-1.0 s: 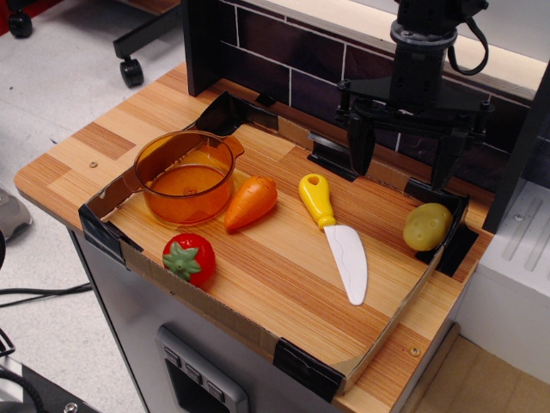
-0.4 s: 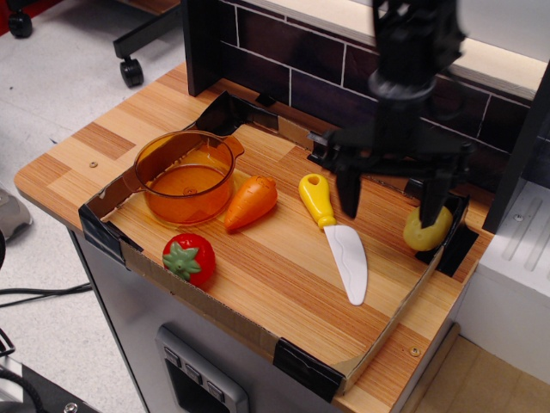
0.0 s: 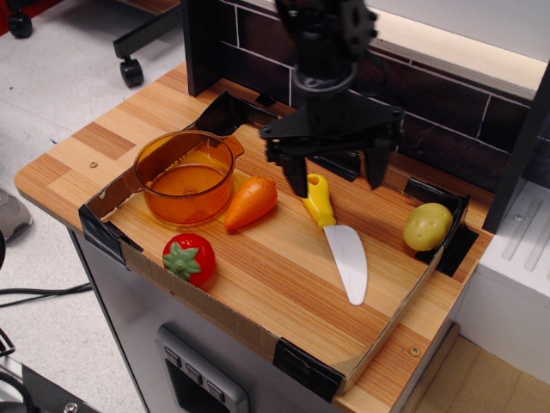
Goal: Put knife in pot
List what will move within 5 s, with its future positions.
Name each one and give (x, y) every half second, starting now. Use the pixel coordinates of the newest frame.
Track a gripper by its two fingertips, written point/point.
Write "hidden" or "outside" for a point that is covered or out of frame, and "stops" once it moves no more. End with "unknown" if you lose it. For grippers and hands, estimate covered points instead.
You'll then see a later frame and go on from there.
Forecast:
toy knife with yellow handle: (335, 237) (335, 237) (335, 237) (334, 238) (331, 239) (334, 240) (336, 248) (313, 216) (249, 186) (208, 150) (214, 175)
black robot gripper: (302, 197)/(376, 188) (303, 189)/(373, 178) (313, 182)/(378, 169) (306, 197)/(369, 187) (306, 210)/(368, 201) (309, 211)/(356, 203) (310, 222)/(350, 216) (286, 188)/(336, 175) (221, 159)/(269, 145) (179, 131)/(222, 117) (188, 156)/(229, 144)

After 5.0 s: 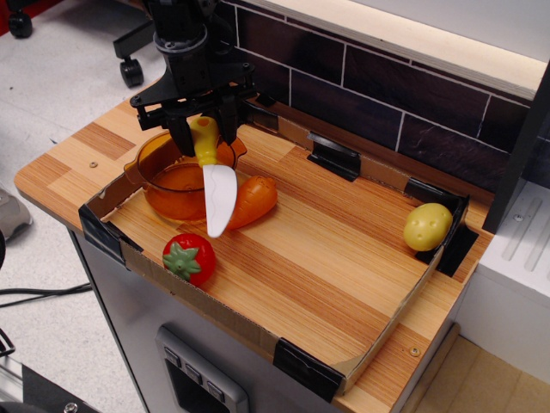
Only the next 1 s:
toy knife with yellow handle: (214, 175) (208, 185) (188, 186)
black robot gripper: (188, 156)/(229, 144) (182, 166)/(225, 154) (168, 154)/(232, 133)

